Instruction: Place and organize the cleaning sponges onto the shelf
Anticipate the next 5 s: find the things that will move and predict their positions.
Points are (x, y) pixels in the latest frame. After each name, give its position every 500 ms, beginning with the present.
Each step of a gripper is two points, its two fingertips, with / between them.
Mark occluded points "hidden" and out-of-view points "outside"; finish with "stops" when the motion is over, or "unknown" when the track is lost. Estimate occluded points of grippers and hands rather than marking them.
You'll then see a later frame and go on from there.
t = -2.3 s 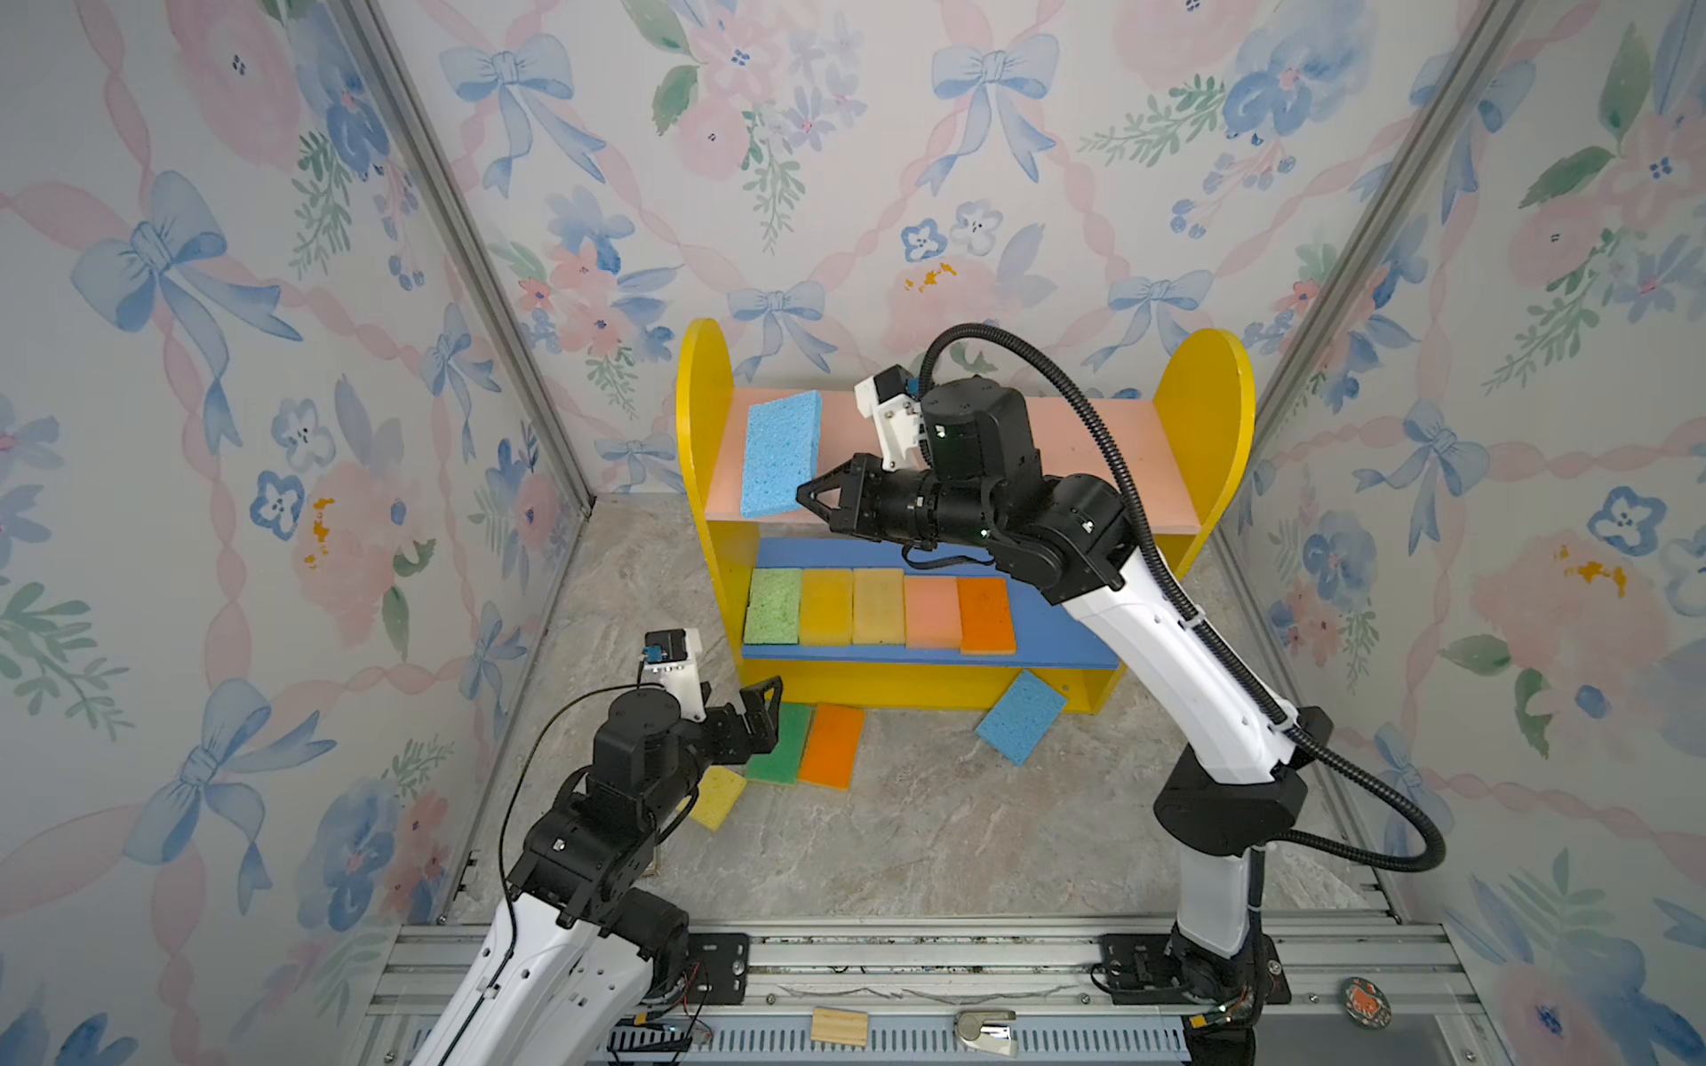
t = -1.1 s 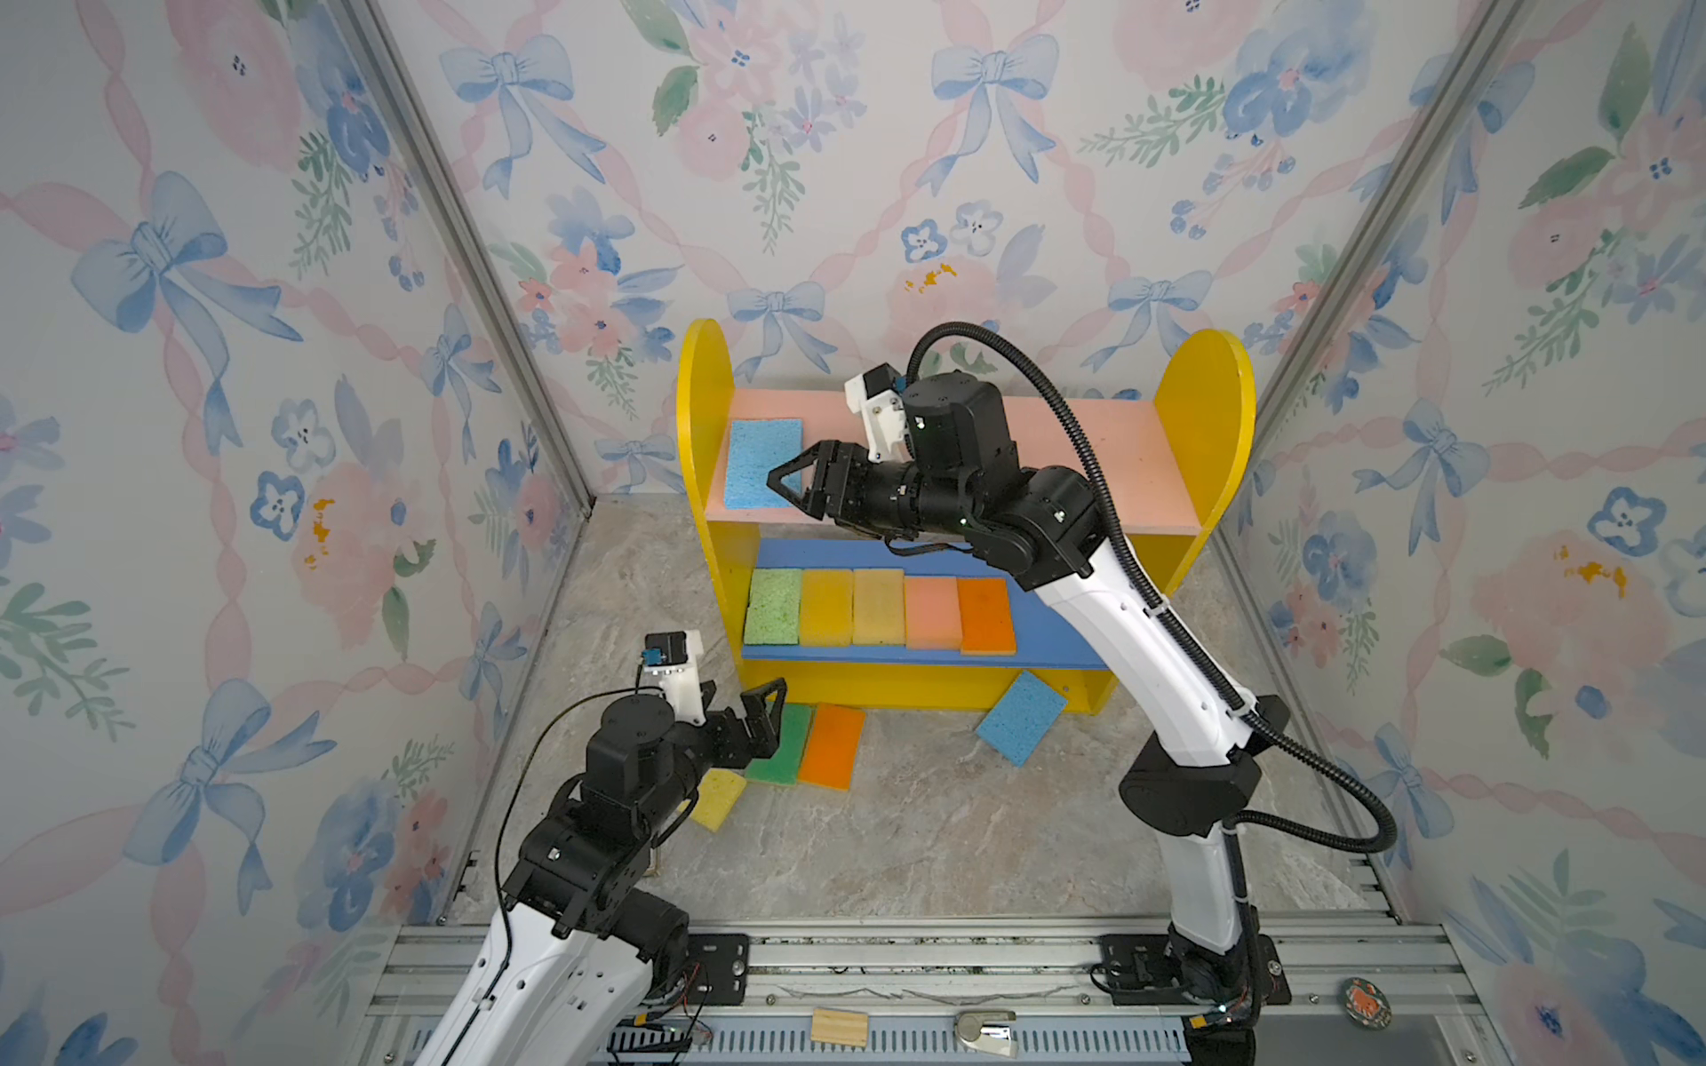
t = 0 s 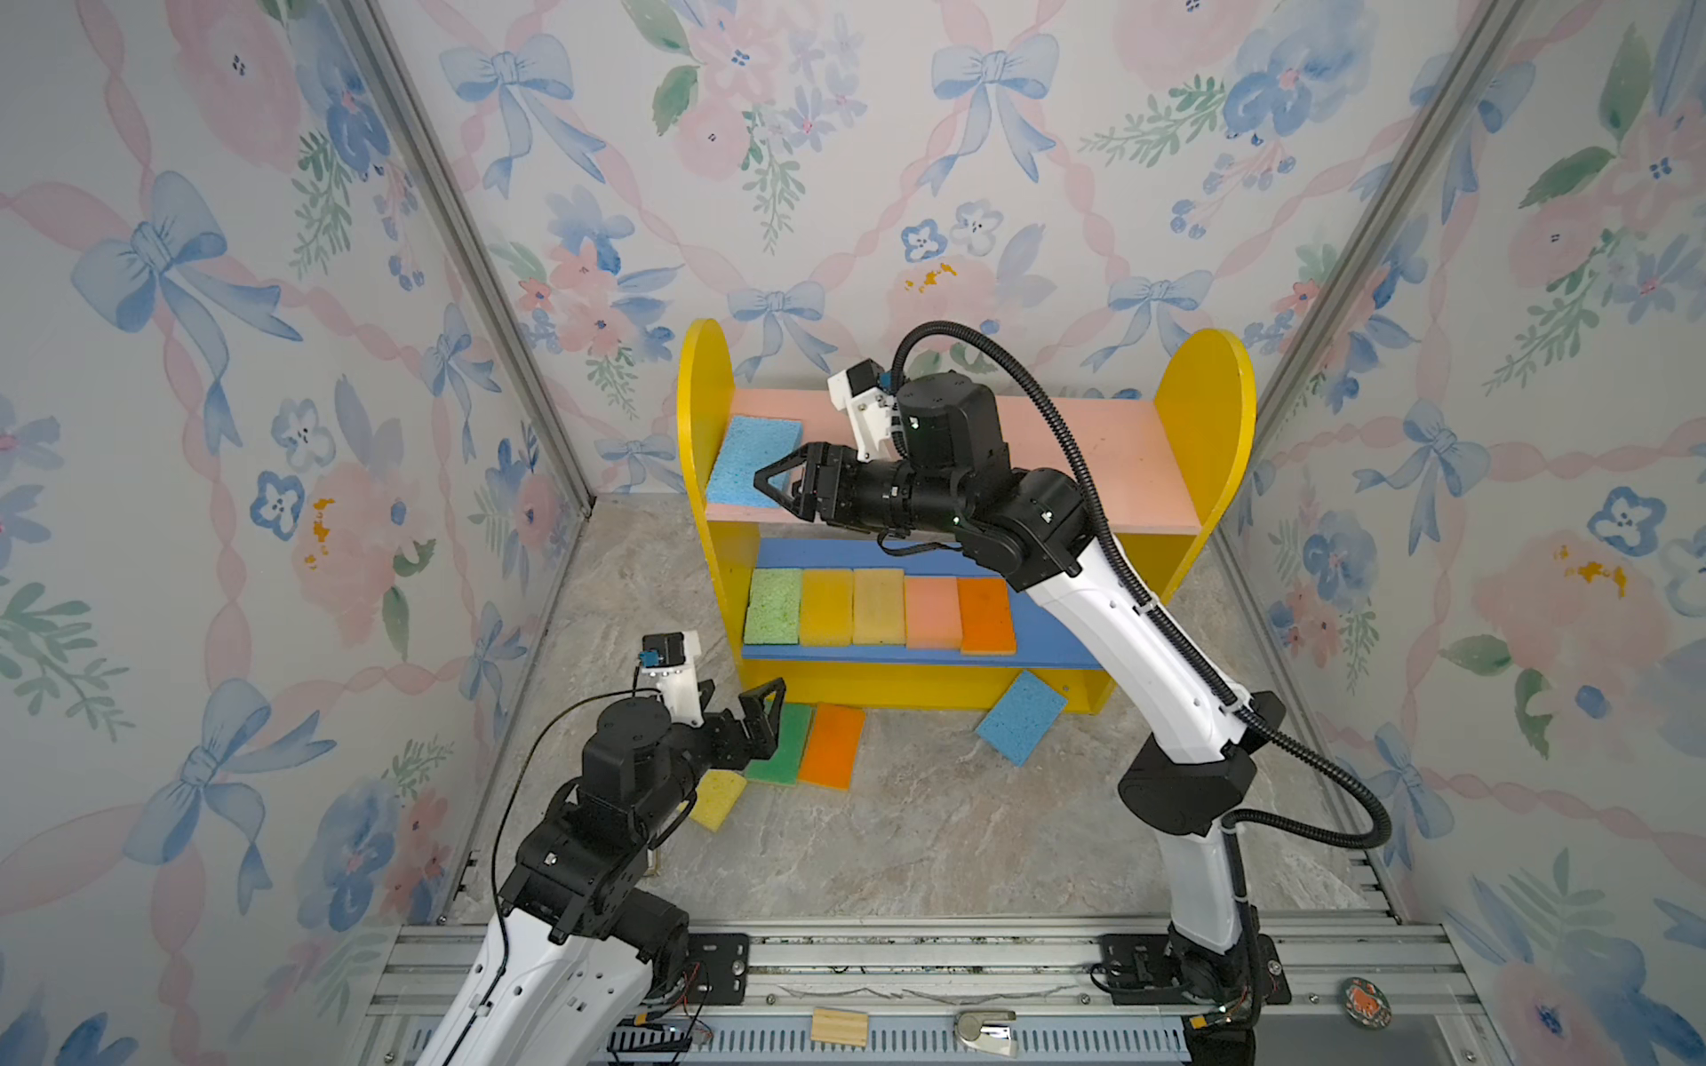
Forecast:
blue sponge: (1021, 717) (1021, 717) (1021, 717) (1021, 717) (1016, 712) (1018, 712) (960, 748) (904, 765) (879, 740) (877, 733) (893, 719)
robot's left gripper: (719, 685)/(783, 685) (734, 684)/(797, 690) (783, 699)/(836, 718) (798, 707)/(850, 731) (796, 706)/(849, 729) (795, 706)/(848, 728) (841, 751)/(882, 754) (874, 745)/(881, 744) (866, 717)/(866, 717) (862, 710)/(863, 710) (847, 707)/(859, 699)
robot's right gripper: (760, 477)/(796, 487) (825, 550)/(869, 542) (1006, 733)/(1056, 745) (1023, 742)/(1060, 769) (1010, 723)/(1030, 740) (1027, 736)/(1029, 738) (991, 775)/(993, 775) (918, 796)/(921, 795) (905, 790)/(927, 783) (906, 781)/(914, 778) (922, 768)/(923, 768)

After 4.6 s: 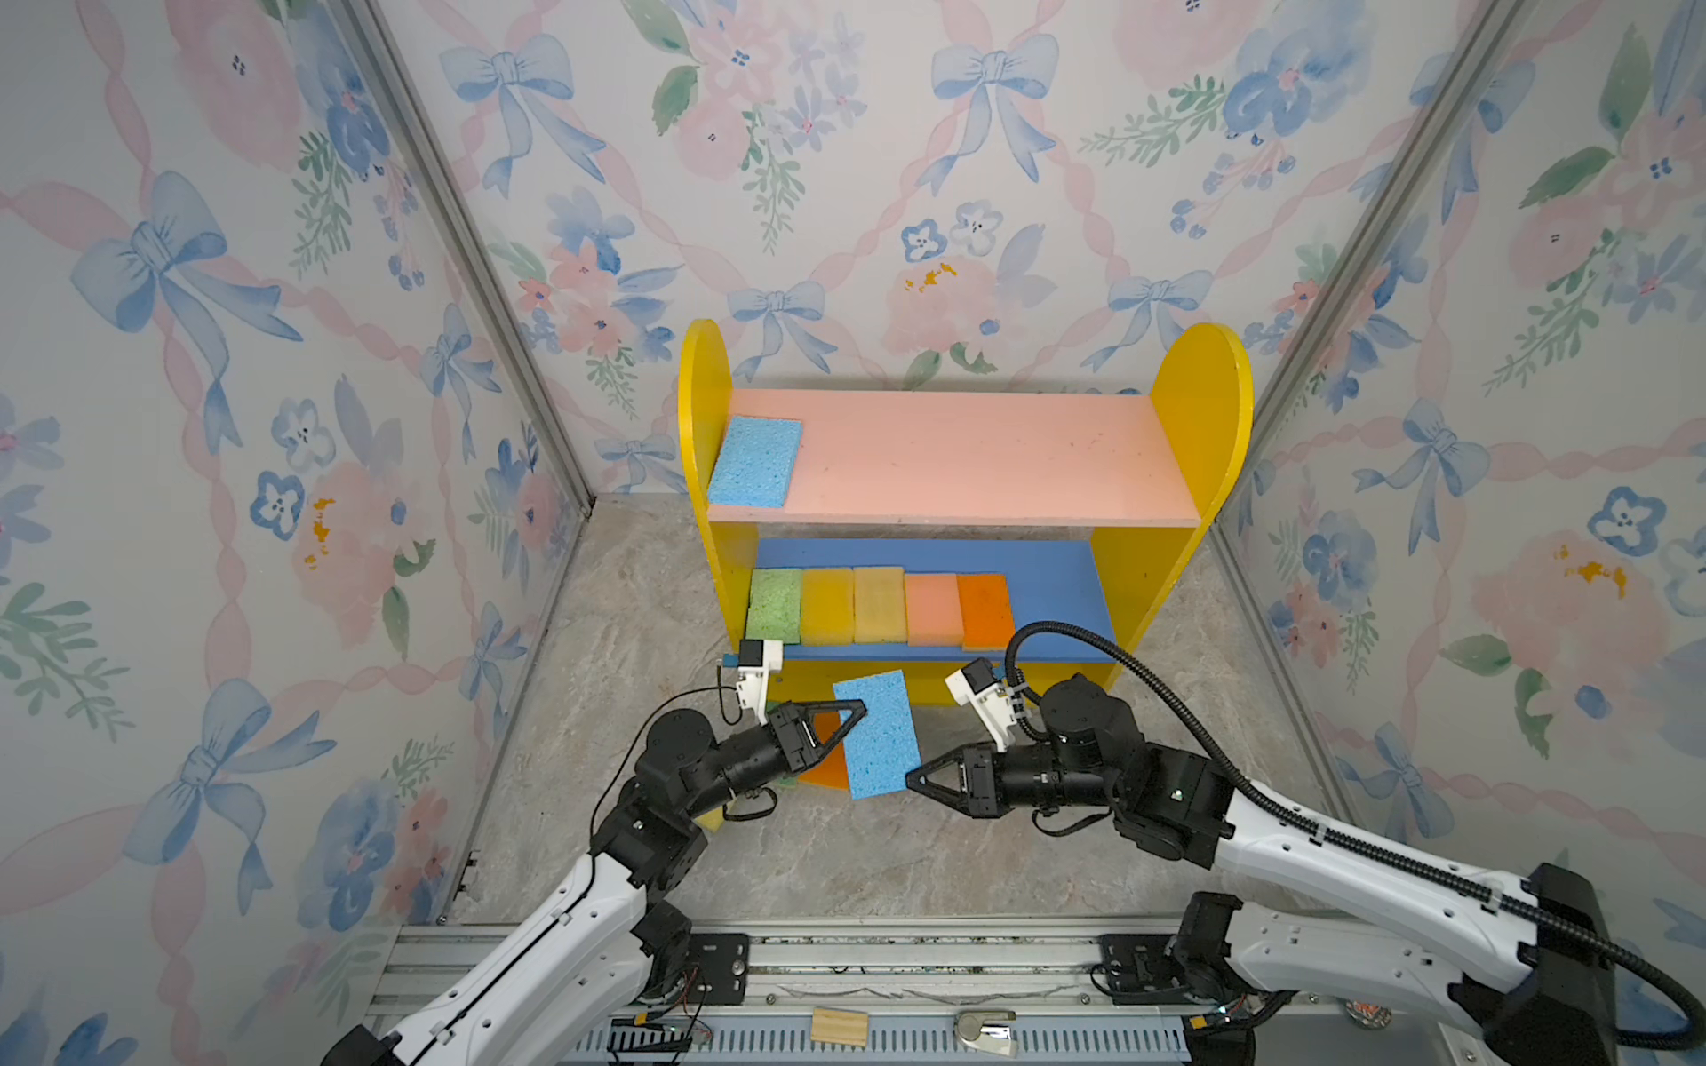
blue sponge: (877, 733) (896, 717) (894, 649) (864, 477) (839, 464) stops
robot's left gripper: (862, 710)/(862, 710) (837, 702)/(854, 692) (733, 661)/(786, 655) (710, 688)/(772, 682) (714, 689)/(776, 686) (714, 689)/(777, 686) (714, 689)/(777, 686) (718, 691)/(781, 686) (699, 753)/(751, 711) (695, 800)/(727, 741) (689, 819)/(715, 766)
robot's right gripper: (908, 780)/(913, 778) (926, 765)/(927, 765) (933, 707)/(933, 706) (889, 532)/(890, 533) (850, 490)/(857, 492) (853, 485)/(881, 495) (868, 499)/(902, 509) (921, 599)/(964, 602) (966, 718)/(1019, 717) (983, 729)/(1034, 728) (1003, 739)/(1052, 743)

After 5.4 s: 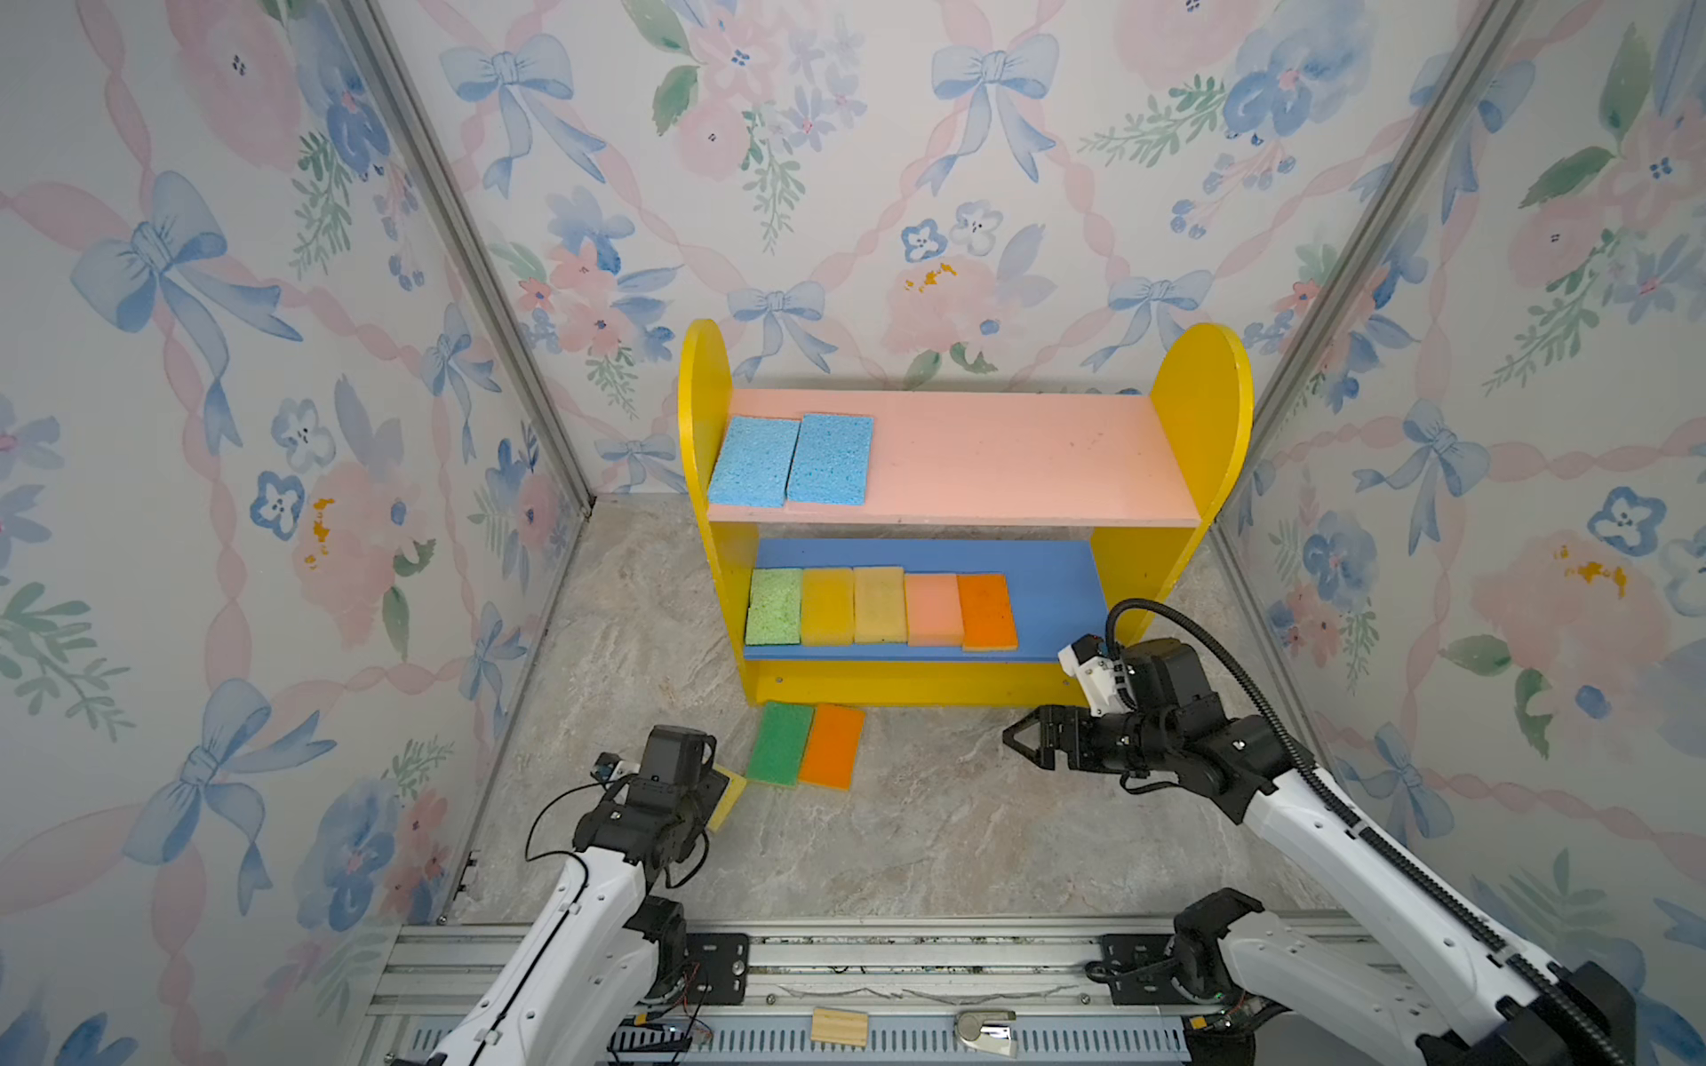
yellow sponge: (709, 792) (714, 781) (716, 776) (722, 763) (731, 740) (767, 727) (839, 712) (908, 696) (921, 673) stops
robot's left gripper: (688, 815)/(708, 775) (690, 800)/(701, 777) (697, 791)/(697, 790) (705, 784)/(706, 784) (716, 752)/(716, 752) (738, 740)/(738, 740) (811, 750)/(811, 750) (883, 701)/(884, 701) (898, 684)/(898, 684) stops
robot's right gripper: (1006, 737)/(1054, 741) (1007, 735)/(1055, 740) (1009, 734)/(1056, 739) (1010, 734)/(1057, 739) (1010, 734)/(1058, 739) (1013, 737)/(1062, 742) (1022, 752)/(1072, 759) (1025, 745)/(1058, 752) (980, 758)/(999, 752) (948, 732)/(962, 729) (934, 719)/(944, 718)

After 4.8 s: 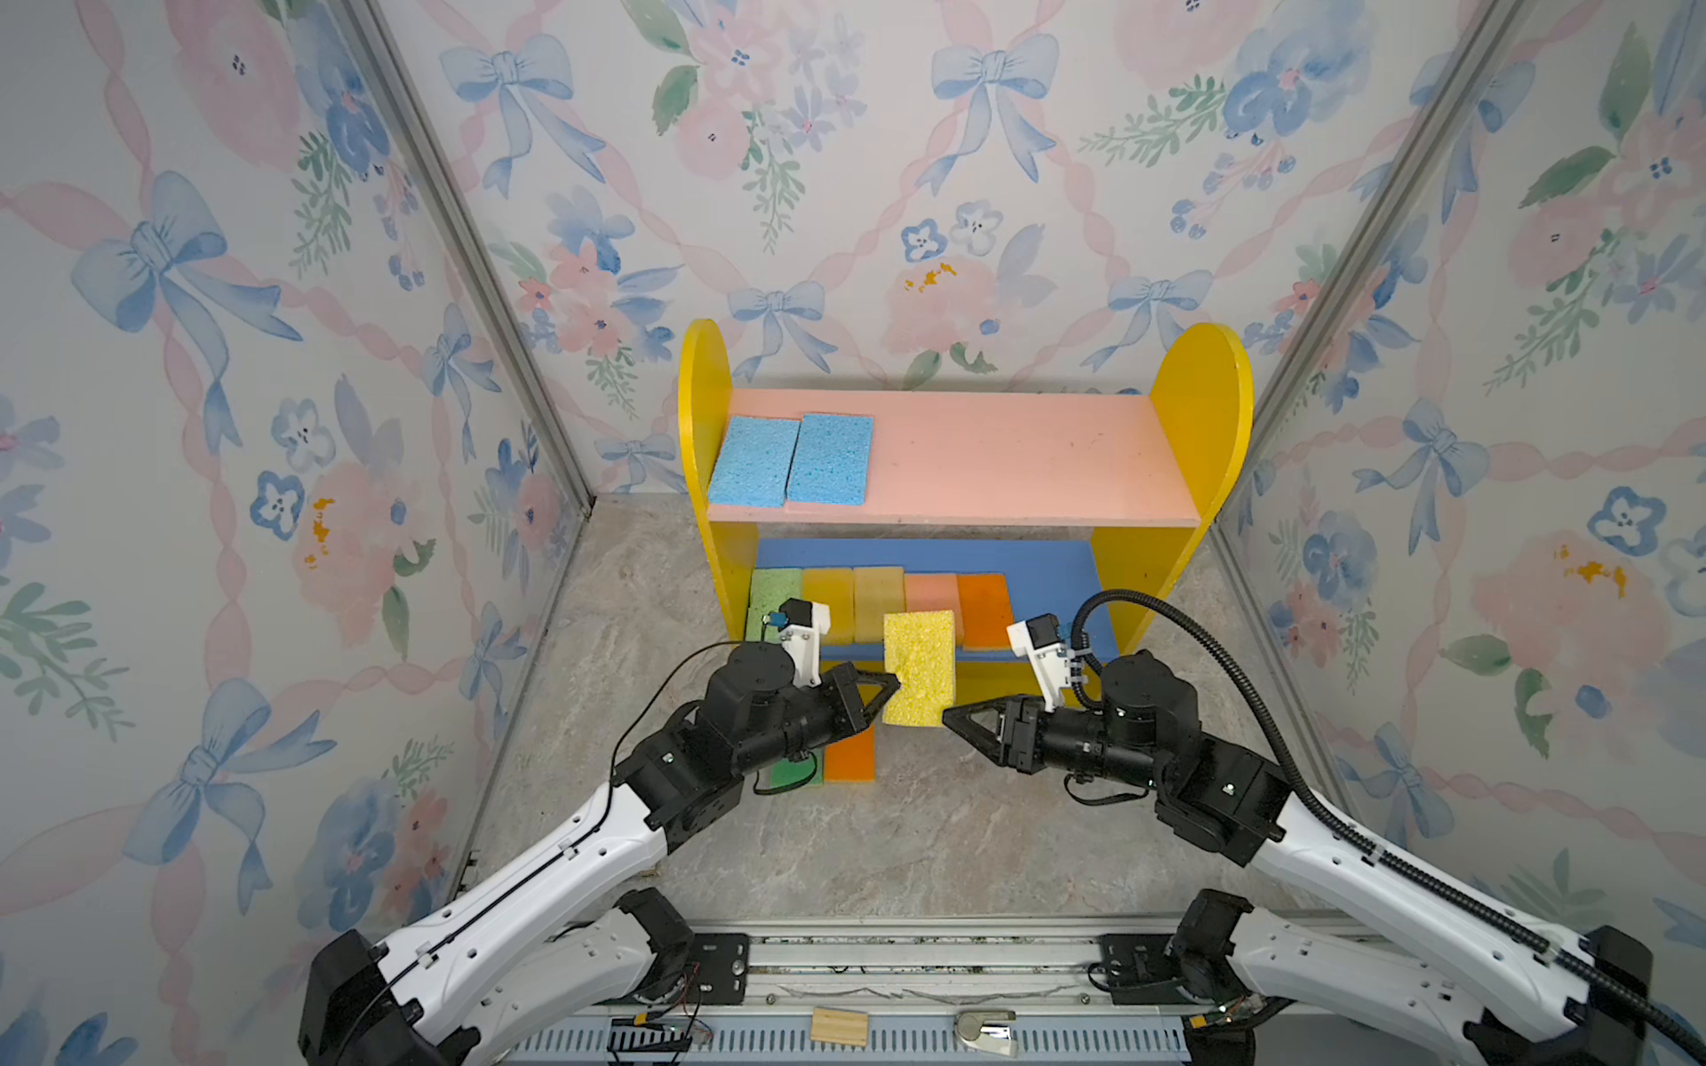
yellow sponge: (920, 669) (917, 667) (970, 668) (1009, 670) (1006, 603) (999, 474) (940, 433) (920, 442) (910, 452) stops
robot's left gripper: (896, 681)/(896, 681) (896, 682)/(896, 681) (845, 682)/(885, 670) (786, 689)/(843, 685) (771, 689)/(833, 696) (760, 707)/(819, 715) stops
robot's right gripper: (943, 718)/(956, 716) (932, 716)/(936, 716) (979, 715)/(981, 714) (1039, 742)/(1041, 741) (1044, 684)/(1050, 679) (1028, 526)/(1031, 527) (946, 472)/(951, 477) (917, 466)/(922, 472) (910, 467)/(932, 489) (944, 468)/(982, 490) (938, 453)/(963, 467)

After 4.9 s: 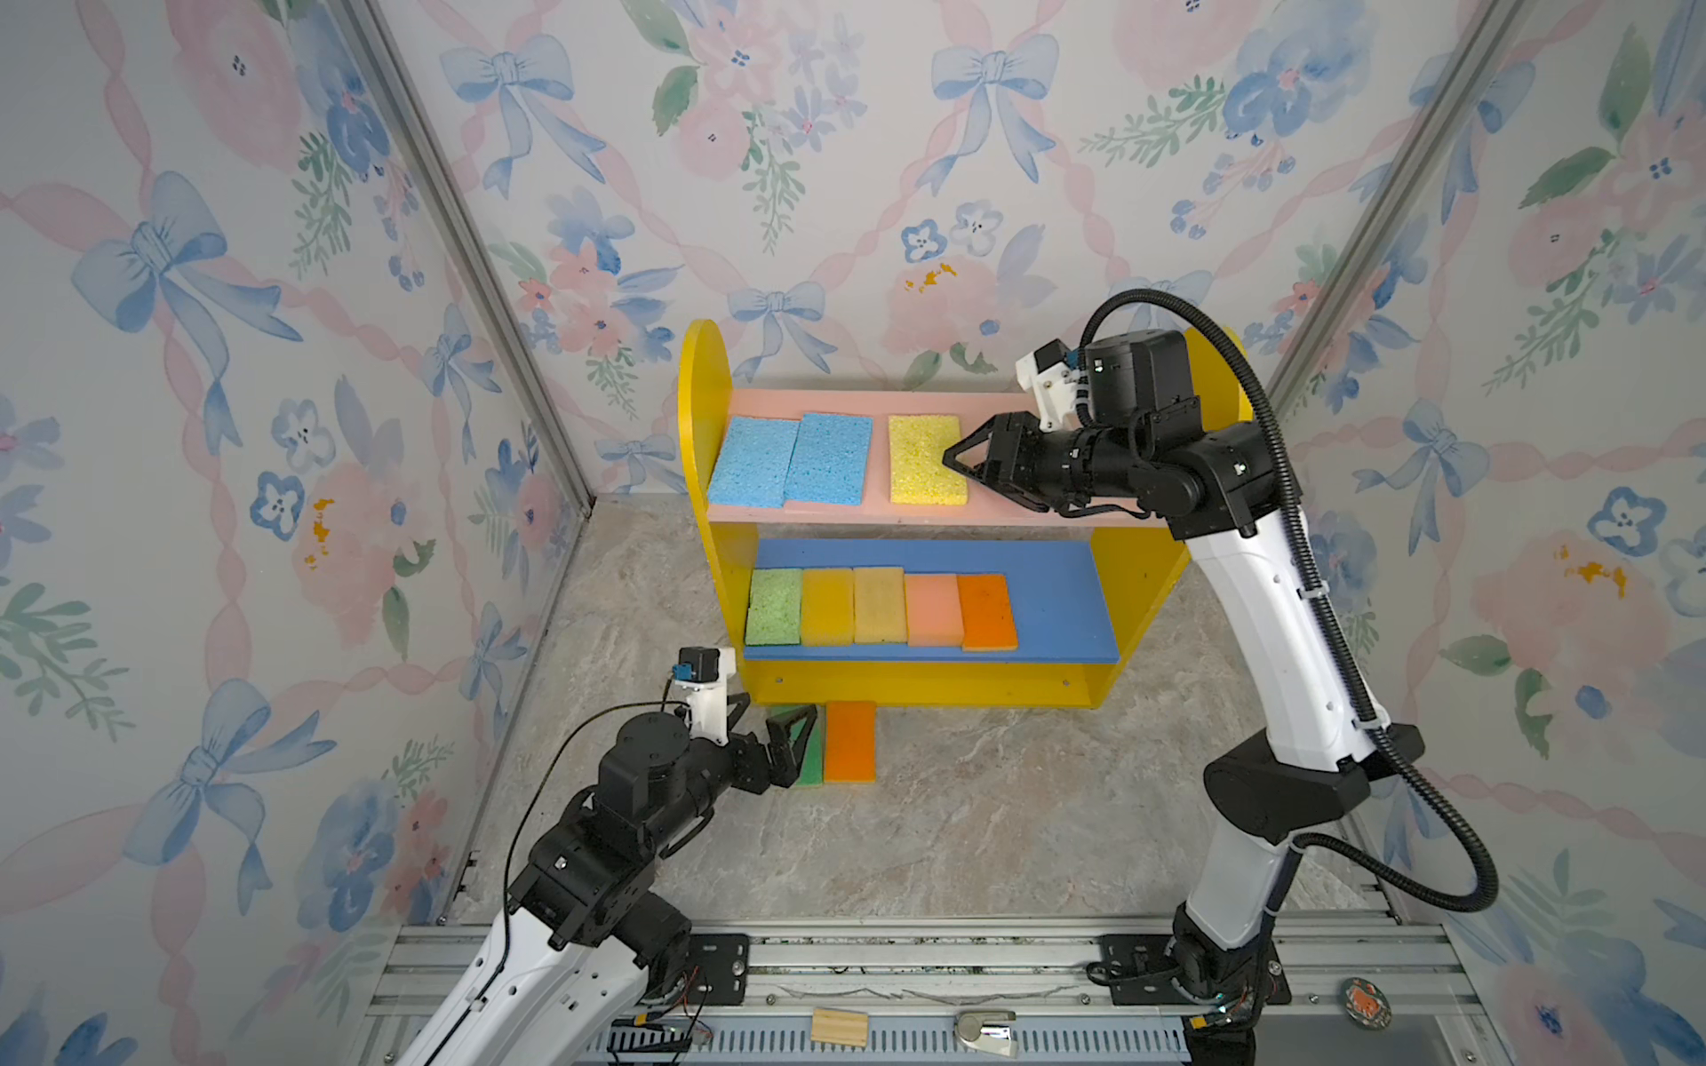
dark green scouring sponge: (797, 744) (797, 744) (797, 744) (797, 744) (797, 744) (797, 744) (799, 739) (806, 718) (840, 702) (880, 692) (892, 688)
robot's left gripper: (754, 699)/(815, 711) (754, 699)/(815, 711) (754, 699)/(815, 711) (760, 706)/(822, 711) (742, 751)/(805, 736) (757, 757)/(789, 750) (779, 753)/(780, 753) (788, 731)/(788, 731) (818, 724)/(818, 724) (865, 705)/(866, 705) (877, 705)/(877, 705)
robot's right gripper: (947, 457)/(975, 472) (912, 447)/(934, 459) (909, 445)/(941, 462) (940, 498)/(977, 511) (1045, 665)/(1083, 665) (1033, 729)/(1080, 729) (1030, 730)/(1080, 731) (1025, 733)/(1075, 736) (992, 751)/(1041, 757) (948, 761)/(993, 759) (929, 747)/(957, 745)

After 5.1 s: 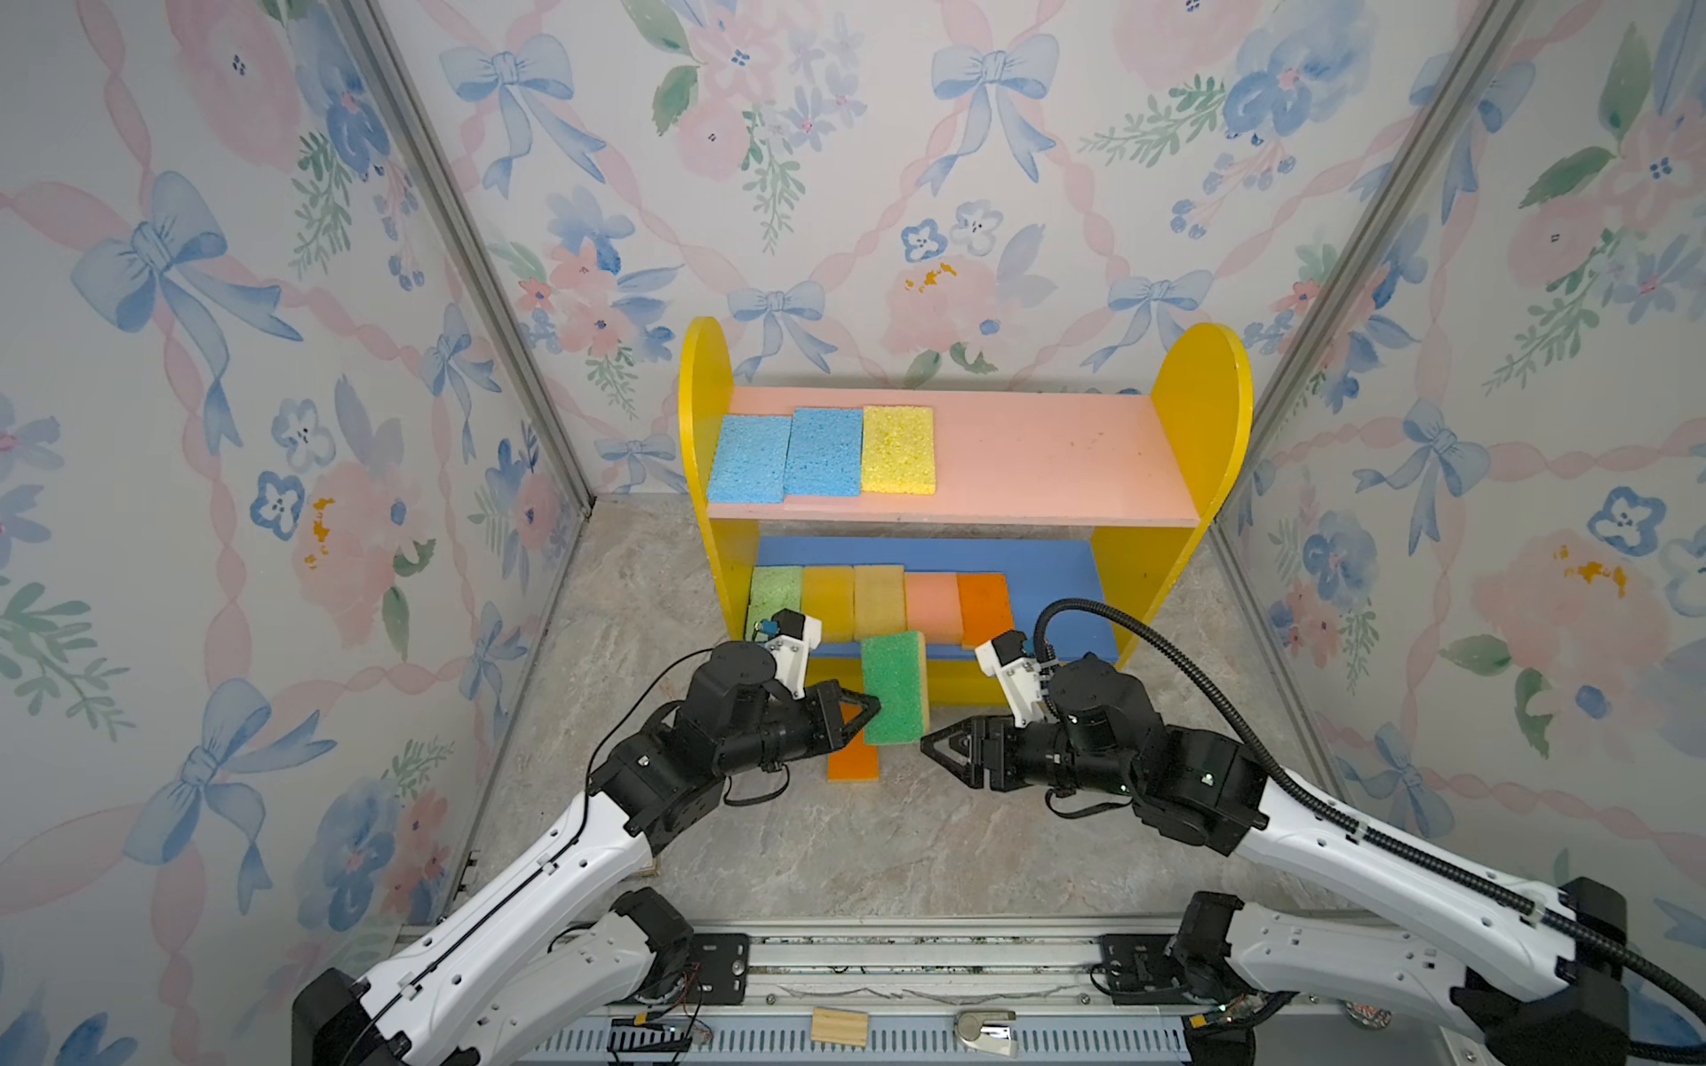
dark green scouring sponge: (893, 688) (896, 688) (897, 688) (924, 693) (993, 699) (1055, 629) (1066, 513) (992, 462) (989, 444) (969, 451) (976, 456)
robot's left gripper: (877, 705)/(877, 705) (877, 705)/(878, 705) (868, 706)/(886, 700) (843, 700)/(888, 685) (782, 705)/(838, 697) (756, 719)/(819, 714) stops
robot's right gripper: (922, 746)/(949, 743) (909, 740)/(923, 738) (911, 737)/(914, 737) (922, 739)/(924, 738) (1006, 760)/(1010, 760) (1081, 700)/(1085, 698) (1076, 567)/(1082, 566) (1011, 505)/(1014, 506) (1002, 490)/(1005, 492) (982, 486)/(995, 496) (989, 480)/(1015, 495)

